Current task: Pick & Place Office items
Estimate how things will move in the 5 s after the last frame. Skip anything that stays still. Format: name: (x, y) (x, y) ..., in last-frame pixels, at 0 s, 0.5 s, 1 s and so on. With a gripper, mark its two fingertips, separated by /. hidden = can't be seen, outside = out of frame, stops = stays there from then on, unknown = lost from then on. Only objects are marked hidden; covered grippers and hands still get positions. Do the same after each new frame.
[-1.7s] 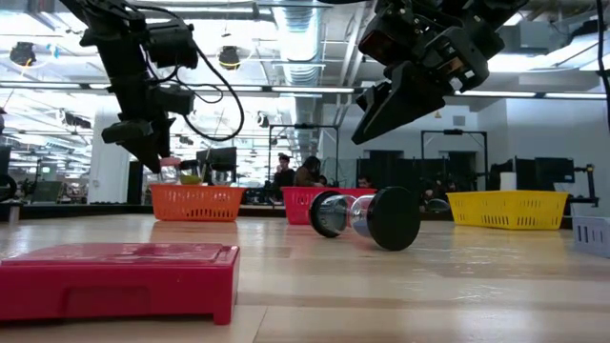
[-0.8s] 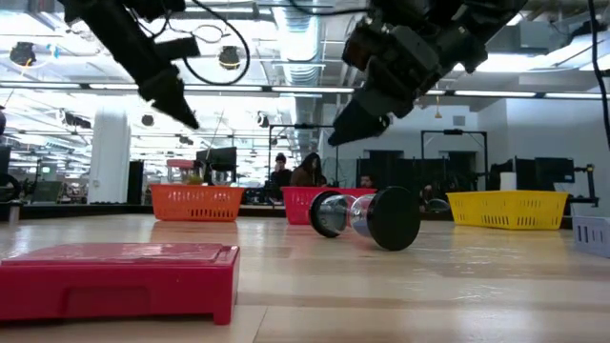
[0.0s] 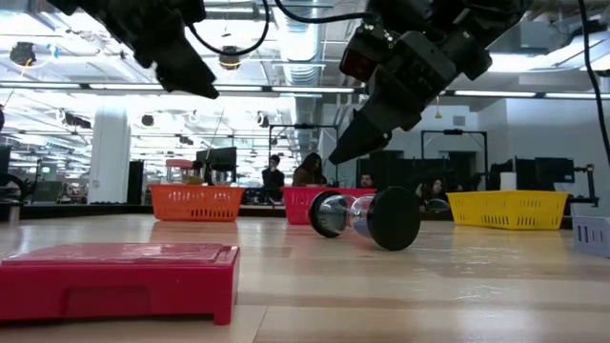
small white block: hidden hidden hidden hidden hidden hidden (222, 118) (285, 138) (299, 166) (299, 172) (297, 172)
robot's left gripper: (219, 96)/(216, 83) (141, 133)/(140, 98) outside outside outside outside (235, 121)/(244, 109) (289, 138)/(295, 131) (300, 168)/(306, 166) stops
robot's right gripper: (340, 145)/(331, 161) (339, 144)/(330, 160) (340, 147)/(331, 162) (341, 148)/(332, 163) (342, 149)/(334, 165) (392, 199)/(384, 206) (403, 197)/(396, 205) (467, 173)/(454, 185) (483, 151)/(459, 168) (487, 156)/(462, 173) (455, 142)/(438, 164)

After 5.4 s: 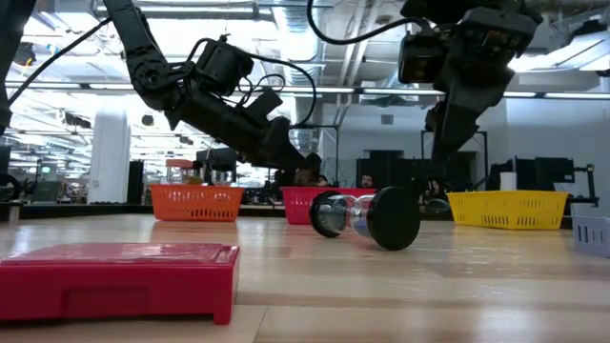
flat red plastic case: (118, 281) (118, 281) (118, 281) (118, 281) (118, 281) (118, 281) (118, 281) (118, 281) (124, 276) (157, 228) (223, 154)
robot's left gripper: (297, 167)/(308, 166) (297, 167)/(308, 166) (311, 144)/(319, 139) (293, 22)/outside (194, 137)/(144, 97) (200, 149)/(142, 95) (177, 85)/outside (182, 230)/(128, 230) (138, 284)/(46, 324) (127, 299)/(67, 333) (286, 100)/(295, 78)
robot's right gripper: (446, 143)/(436, 165) (523, 147)/(484, 168) (504, 78)/(446, 111) (513, 88)/(454, 120) (491, 79)/(437, 111) (433, 76)/(398, 105) (417, 72)/(386, 101) (414, 68)/(383, 97) (413, 66)/(382, 96) (383, 78)/(361, 96) (382, 61)/(351, 47)

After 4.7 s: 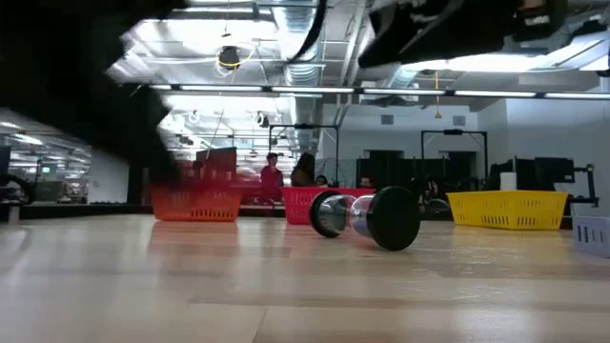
flat red plastic case: (183, 186) (258, 126) (318, 74) (322, 51) (328, 42) (331, 39) (332, 39) (337, 51) (404, 99) (461, 143) (483, 172)
robot's left gripper: (202, 203)/(187, 203) (297, 95)/(304, 77) (311, 97)/(317, 82) (319, 56)/(324, 35) (320, 51)/(325, 30) (320, 52)/(326, 28) (320, 53)/(327, 26) (321, 51)/(328, 21) (318, 58)/(328, 29) stops
robot's right gripper: (399, 60)/(361, 65) (371, 71)/(347, 49) (353, 84)/(334, 61) (336, 78)/(321, 48) (325, 65)/(316, 39) (320, 51)/(317, 42) (320, 52)/(318, 46) (325, 64)/(323, 59) (373, 118)/(371, 112) (476, 147)/(474, 142) (498, 166)/(498, 161)

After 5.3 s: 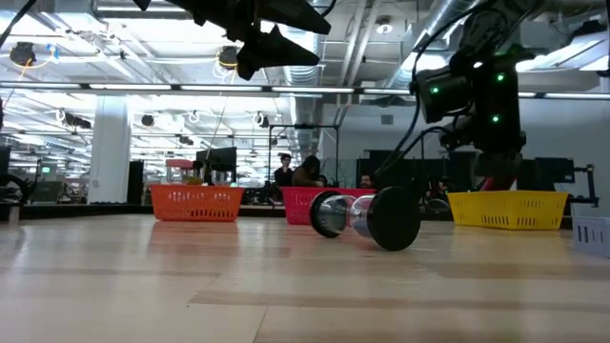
robot's left gripper: (319, 60)/(329, 32) (319, 59)/(328, 32) (319, 59)/(328, 31) (322, 52)/(327, 25) (362, 50)/(357, 32) (390, 97)/(374, 97) (349, 171)/(334, 183) (390, 148)/(366, 161) (397, 153)/(367, 163) (359, 60)/(340, 55) (264, 61)/(256, 44)
robot's right gripper: (502, 189)/(502, 185) (493, 199)/(492, 194) (474, 159)/(470, 152) (468, 100)/(459, 103) (456, 76)/(445, 87) (452, 82)/(442, 92) (453, 109)/(443, 116) (452, 114)/(441, 120) (441, 120)/(434, 126) (419, 132)/(414, 145) (387, 145)/(378, 159)

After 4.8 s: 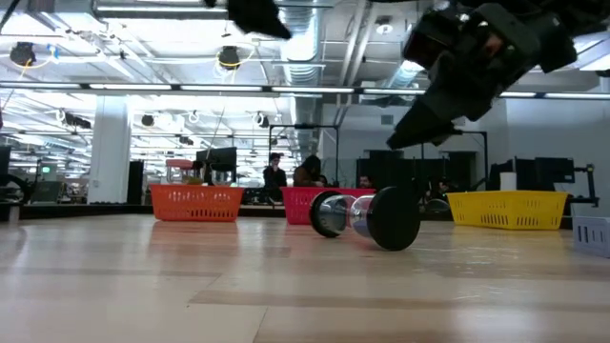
hourglass with black caps and blue sand: (363, 216) (363, 216) (363, 216) (357, 216) (383, 218) (418, 220) (453, 222) (454, 222) (454, 222) (506, 223) (528, 224)
robot's left gripper: (295, 37)/(283, 16) (256, 72)/(246, 55) (259, 71)/(251, 53) (261, 69)/(252, 51) (262, 67)/(253, 50) (262, 67)/(253, 51) (262, 67)/(253, 51) (262, 67)/(255, 47) (264, 64)/(258, 43) stops
robot's right gripper: (397, 134)/(390, 147) (389, 162)/(376, 179) (346, 192)/(361, 208) (327, 184)/(345, 203) (312, 178)/(335, 199) (321, 194)/(352, 211) (424, 143)/(431, 155) (520, 119)/(509, 140) (516, 183)/(502, 190) (553, 264)/(528, 250) (531, 260)/(515, 249)

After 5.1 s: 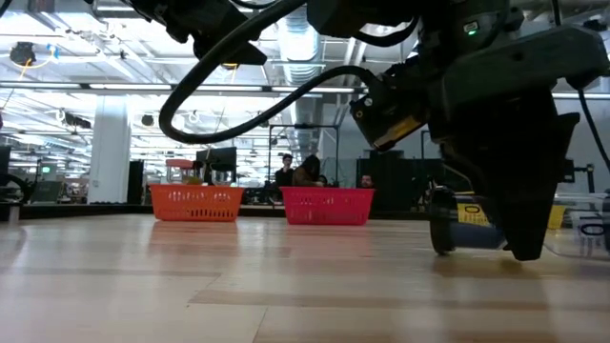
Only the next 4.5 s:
hourglass with black caps and blue sand: (528, 224) (506, 211) (456, 142) (400, 59) (394, 61) (387, 63) (377, 57) stops
robot's left gripper: (266, 60)/(260, 38) (266, 60)/(260, 37) (270, 55)/(266, 32) (290, 25)/outside (322, 63)/(328, 43) (356, 55)/(360, 30) (360, 47)/(361, 22) stops
robot's right gripper: (527, 258)/(514, 250) (511, 246)/(498, 241) (427, 135)/(421, 136) (394, 71)/(394, 74) (387, 71)/(388, 75) (377, 73)/(379, 77) (367, 69)/(369, 73) stops

